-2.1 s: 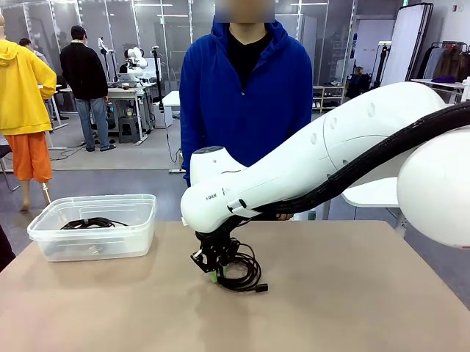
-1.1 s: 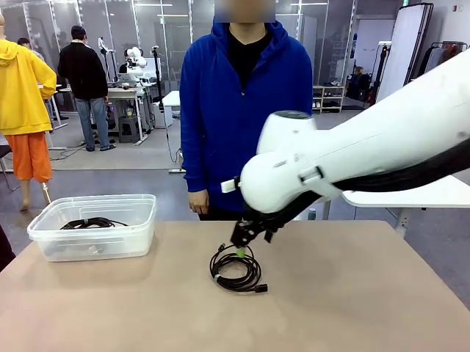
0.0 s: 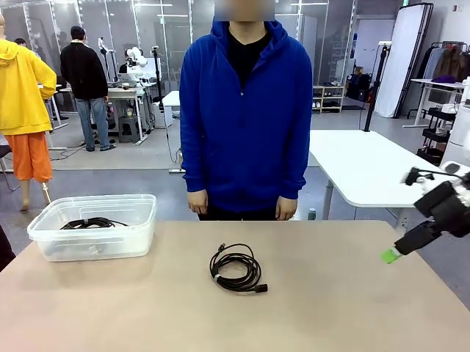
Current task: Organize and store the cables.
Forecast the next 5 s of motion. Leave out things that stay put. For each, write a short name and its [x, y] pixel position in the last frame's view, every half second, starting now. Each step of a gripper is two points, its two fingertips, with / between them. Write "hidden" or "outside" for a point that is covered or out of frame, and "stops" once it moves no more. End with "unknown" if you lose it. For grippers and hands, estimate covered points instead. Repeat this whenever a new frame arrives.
robot's left gripper: outside [27, 288]/[31, 261] [64, 300]/[61, 279] [71, 295]/[66, 276] [85, 296]/[77, 274] [159, 282]/[142, 259] [194, 277]/[171, 256] [207, 271]/[183, 252] [220, 261]/[198, 244] [220, 261]/[198, 243] [223, 258]/[201, 240]
robot's right gripper: [400, 251]/[386, 259] [460, 240]/[446, 251] outside stops

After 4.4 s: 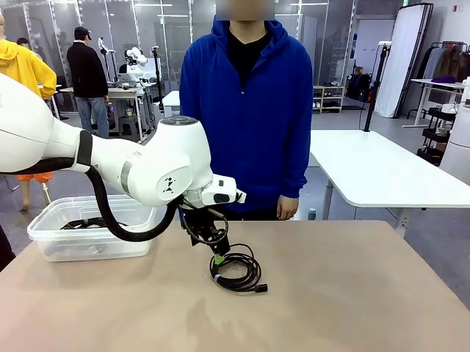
robot's left gripper: [220, 260]/[198, 243] [222, 259]/[200, 241] [223, 258]/[202, 241] [223, 259]/[202, 241] [224, 258]/[200, 242] [228, 257]/[193, 256] [228, 259]/[193, 264] [224, 264]/[192, 271] [231, 269]/[200, 278] stops

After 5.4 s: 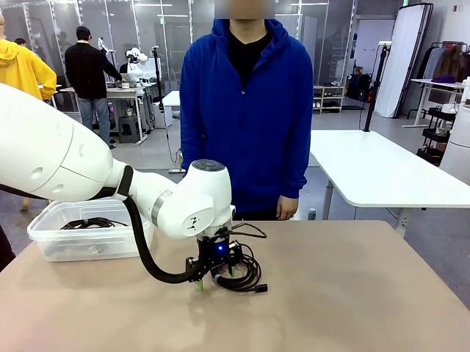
coiled black cable: [236, 269] [236, 269] [236, 269] [236, 270] [228, 268] [231, 265] [233, 243] [234, 237] [233, 236] [215, 208] [158, 183]
robot's left gripper: [231, 273]/[202, 286] [233, 276]/[205, 291] [237, 280]/[210, 294] [231, 281]/[213, 291] [213, 278]/[208, 280] [213, 276]/[208, 278] [215, 249]/[210, 250] [215, 239]/[209, 239] [213, 238]/[208, 238] [202, 215]/[197, 215] [142, 181]/[137, 181]

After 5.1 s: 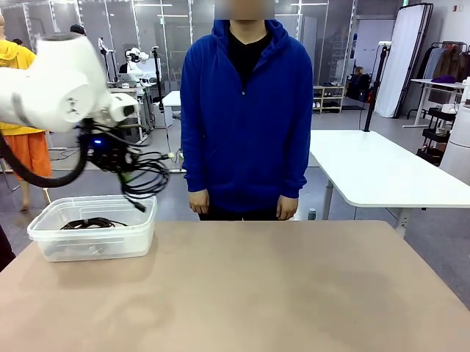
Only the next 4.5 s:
coiled black cable: [145, 179] [106, 180] [99, 180] [99, 188] [100, 203] [101, 218] stops
robot's left gripper: [127, 179]/[123, 179] [81, 184]/[76, 184] [80, 183]/[76, 183] [77, 192]/[72, 192] [83, 218]/[79, 218] [84, 224]/[74, 225] [89, 216]/[67, 218] [91, 206]/[60, 208] stops

